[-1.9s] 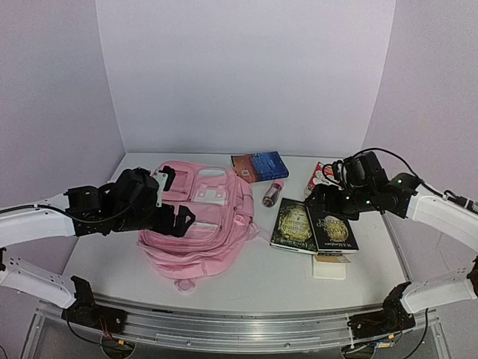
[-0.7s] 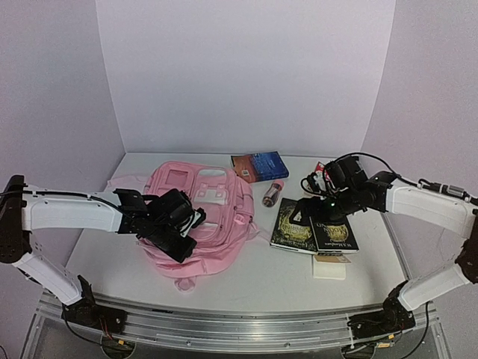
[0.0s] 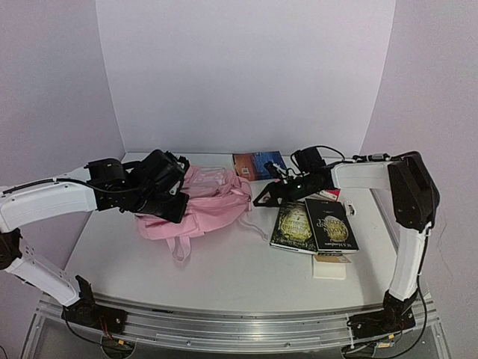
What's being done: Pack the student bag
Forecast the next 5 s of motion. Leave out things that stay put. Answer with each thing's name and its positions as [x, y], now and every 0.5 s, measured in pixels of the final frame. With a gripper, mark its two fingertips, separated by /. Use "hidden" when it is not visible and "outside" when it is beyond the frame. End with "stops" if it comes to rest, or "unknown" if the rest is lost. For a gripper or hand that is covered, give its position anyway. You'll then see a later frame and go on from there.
pink backpack: [193, 203] [192, 200] [191, 198] [191, 198] [192, 198] [195, 203] [202, 205] [205, 209] [205, 214] stops
robot's left gripper: [180, 206]/[181, 206] [182, 198]/[182, 199] [179, 196]/[180, 196] [179, 195]/[179, 195] [178, 194]/[179, 194] [183, 209]/[183, 209] [190, 219]/[191, 219] [199, 225]/[199, 225] [196, 223]/[215, 222] [142, 208]/[170, 196] [161, 209]/[163, 208]
robot's right gripper: [255, 204]/[267, 205] [248, 198]/[253, 206] [247, 193]/[246, 199] [249, 201]/[248, 205] [249, 203]/[249, 203] [258, 207]/[258, 207] [255, 223]/[255, 223] [234, 236]/[235, 236] [226, 250]/[227, 250] [235, 258]/[235, 258] [236, 256]/[236, 256]

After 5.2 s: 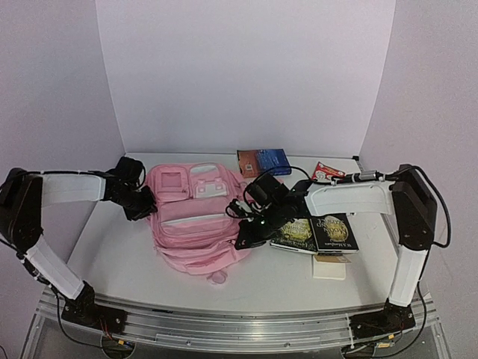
pink backpack: [200, 218] [175, 223] [179, 223] [181, 223] [180, 223] [180, 223] [180, 223] [179, 222] [180, 219] [182, 217] [186, 217]
robot's left gripper: [152, 211]/[154, 209] [137, 241]/[139, 238] [146, 236]/[177, 223] [193, 233]/[217, 250] [200, 230]/[214, 240] [196, 228]/[209, 237] [194, 232]/[207, 242] [199, 234]/[199, 234] [192, 212]/[193, 212] [201, 208]/[202, 209] [211, 204]/[212, 204]
robot's right gripper: [237, 246]/[238, 246] [238, 222]/[238, 222] [247, 216]/[247, 216] [247, 217]/[247, 217] [247, 218]/[247, 218] [247, 219]/[247, 219] [247, 220]/[247, 220] [247, 220]/[247, 220] [252, 223]/[252, 223] [244, 236]/[244, 236] [234, 253]/[234, 252]

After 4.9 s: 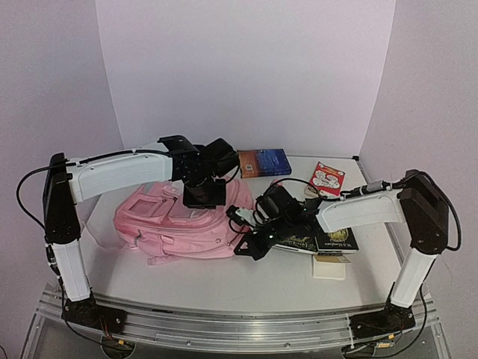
pink backpack: [185, 217] [188, 217] [192, 217] [191, 218] [194, 215] [199, 215] [199, 217] [199, 218] [197, 219] [199, 218] [166, 222]
robot's left gripper: [210, 204]/[211, 204] [213, 202]/[214, 202] [220, 201]/[221, 201] [214, 206]/[215, 205] [217, 201]/[218, 201] [220, 199]/[222, 199] [220, 203]/[221, 203] [220, 203]/[221, 203] [219, 202]/[220, 202] [207, 194]/[208, 193] [181, 212]/[183, 211]
robot's right gripper: [236, 252]/[236, 252] [216, 260]/[216, 260] [187, 261]/[187, 261] [177, 274]/[182, 261] [176, 282]/[191, 260] [177, 269]/[196, 250] [180, 280]/[191, 257] [178, 279]/[190, 256] [166, 275]/[179, 254] [199, 280]/[212, 255] [269, 237]/[296, 225]

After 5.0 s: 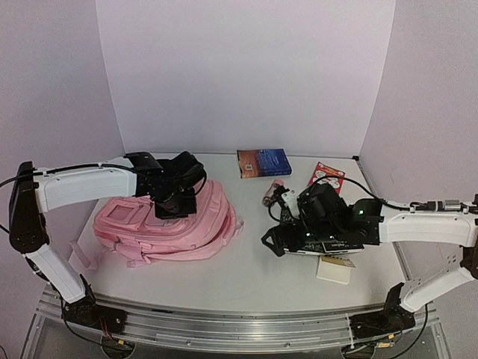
black Moon and Sixpence book: [335, 227] [335, 227] [335, 227] [332, 225] [327, 222] [324, 221] [325, 219] [322, 217] [319, 216] [315, 212] [315, 208]
robot's left gripper: [182, 212]/[184, 211] [183, 204]/[215, 200] [268, 205]/[294, 200] [286, 224]/[310, 217] [298, 225]/[313, 218] [305, 225]/[309, 223] [305, 225]/[309, 222] [302, 225]/[305, 222] [298, 226]/[300, 222] [295, 222]/[297, 218] [295, 217]/[297, 213]
robot's right gripper: [263, 240]/[289, 226] [322, 211]/[348, 218] [347, 213]/[362, 232] [341, 212]/[353, 230] [337, 212]/[346, 231] [335, 213]/[342, 232] [340, 210]/[346, 226] [338, 209]/[342, 222] [336, 209]/[338, 219] [333, 200]/[334, 213] [318, 207]/[319, 213]

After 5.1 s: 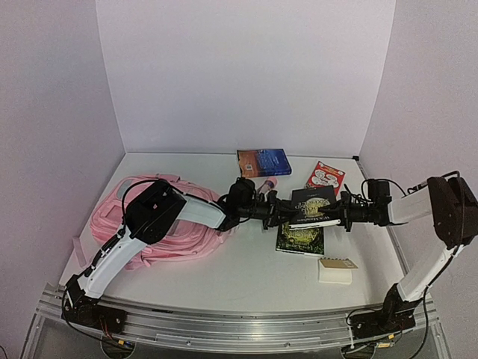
pink backpack: [163, 219] [163, 219] [163, 219] [163, 219] [161, 218] [162, 216] [172, 217] [184, 220] stops
black Moon and Sixpence book: [315, 207] [320, 208] [320, 205] [320, 202] [320, 202] [318, 206] [282, 212] [237, 219] [215, 215] [198, 209] [190, 213]
clear tube with pink cap: [264, 189] [276, 193] [272, 192] [267, 191] [272, 193] [273, 193] hidden hidden hidden [273, 193] [273, 193]
robot's left gripper: [295, 218]/[296, 213] [291, 231]/[307, 215] [239, 207]/[271, 206] [199, 217]/[221, 219] [198, 215]/[214, 217] [209, 208]/[210, 208] [206, 168]/[206, 169] [212, 175]/[212, 175] [213, 175]/[213, 175] [212, 175]/[213, 175] [213, 172]/[213, 171]
robot's right gripper: [318, 210]/[319, 212] [322, 211]/[323, 214] [329, 202]/[330, 204] [328, 209]/[329, 212] [328, 211]/[328, 213] [327, 212]/[327, 214] [288, 228]/[289, 230] [239, 221]/[241, 223] [218, 216]/[220, 218] [207, 204]/[208, 206] [185, 214]/[187, 216]

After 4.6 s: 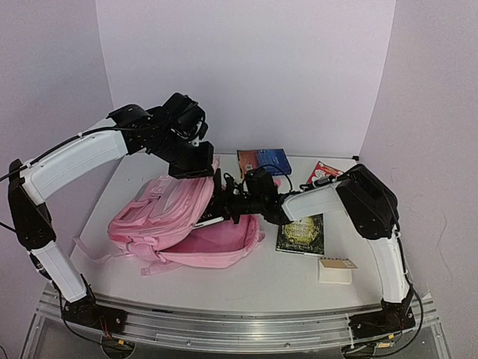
black Moon and Sixpence book: [196, 209] [188, 214] [183, 217] [183, 217] [182, 217] [179, 217] [176, 217] [173, 217] hidden hidden hidden
robot's right gripper: [203, 206]/[205, 208] [182, 214]/[185, 218] [178, 222]/[191, 231] [188, 223]/[208, 232] [212, 225]/[221, 228] [199, 225]/[203, 226] [193, 225]/[198, 227] [185, 218]/[189, 220] [176, 214]/[180, 216] [173, 219]/[177, 221] [205, 220]/[215, 225]

